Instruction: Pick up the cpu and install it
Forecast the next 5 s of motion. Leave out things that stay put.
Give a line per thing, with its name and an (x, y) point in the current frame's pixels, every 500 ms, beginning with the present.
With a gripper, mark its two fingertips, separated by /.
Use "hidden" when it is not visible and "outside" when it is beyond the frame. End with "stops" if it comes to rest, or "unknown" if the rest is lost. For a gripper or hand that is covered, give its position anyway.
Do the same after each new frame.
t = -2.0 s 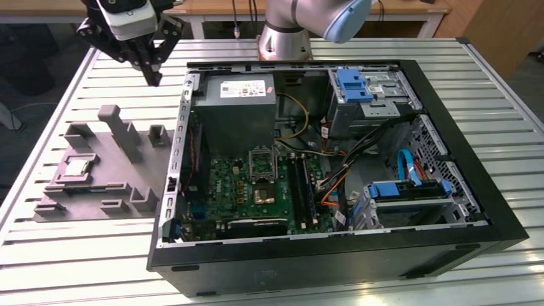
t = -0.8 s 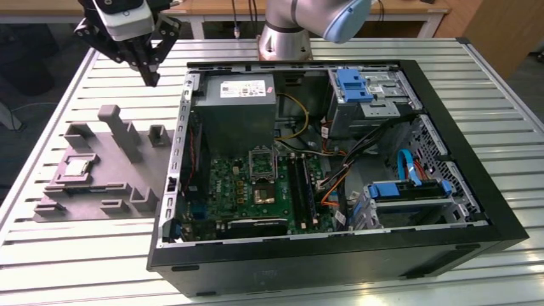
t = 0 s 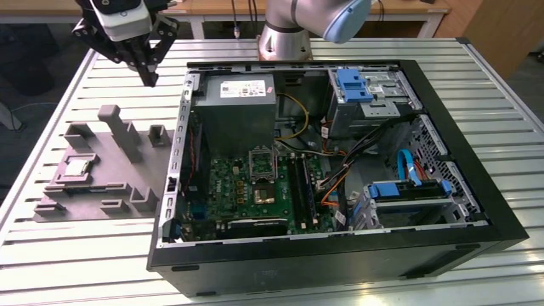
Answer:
gripper: (153, 89)/(153, 89) (152, 89)/(152, 89) (151, 89)/(151, 89) (150, 89)/(150, 89) (149, 89)/(149, 89) (148, 89)/(148, 90) (147, 90)/(146, 90) (146, 90)/(145, 90) (144, 90)/(144, 90) (141, 91)/(141, 91) (137, 91)/(136, 91)

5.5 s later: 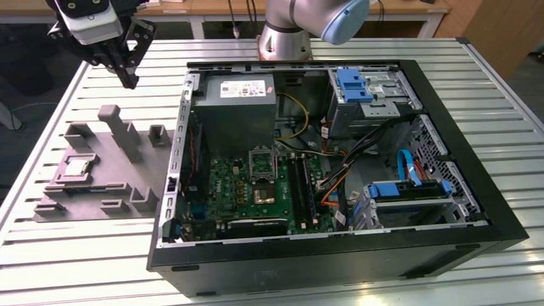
gripper: (134, 92)/(133, 92) (131, 92)/(131, 92) (129, 92)/(129, 92) (127, 93)/(127, 93) (126, 93)/(126, 93) (125, 93)/(125, 93) (124, 93)/(123, 93) (123, 93)/(123, 93) (123, 93)/(122, 93) (122, 93)/(121, 93) (117, 94)/(116, 94)

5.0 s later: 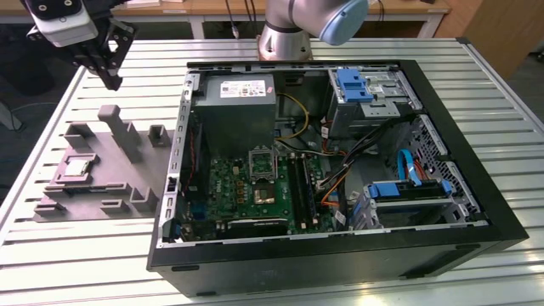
gripper: (117, 94)/(116, 94) (113, 94)/(112, 94) (109, 94)/(108, 94) (106, 95)/(105, 95) (105, 95)/(105, 95) (104, 95)/(104, 95) (103, 95)/(103, 95) (102, 95)/(101, 95) (101, 95)/(100, 95) stops

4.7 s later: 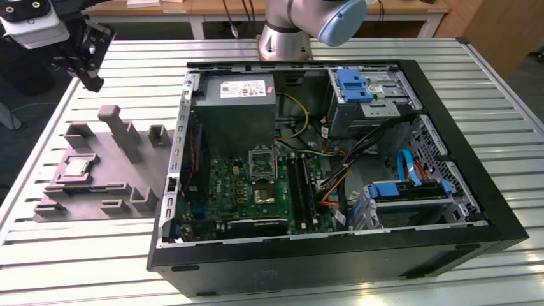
gripper: (98, 95)/(98, 95) (95, 96)/(95, 96) (92, 97)/(91, 97) (88, 97)/(87, 97) (83, 98)/(83, 98) (79, 98)/(79, 98) (75, 99)/(75, 99) (72, 99)/(72, 99) (69, 100)/(68, 100) (65, 100)/(64, 100) (60, 101)/(59, 101)

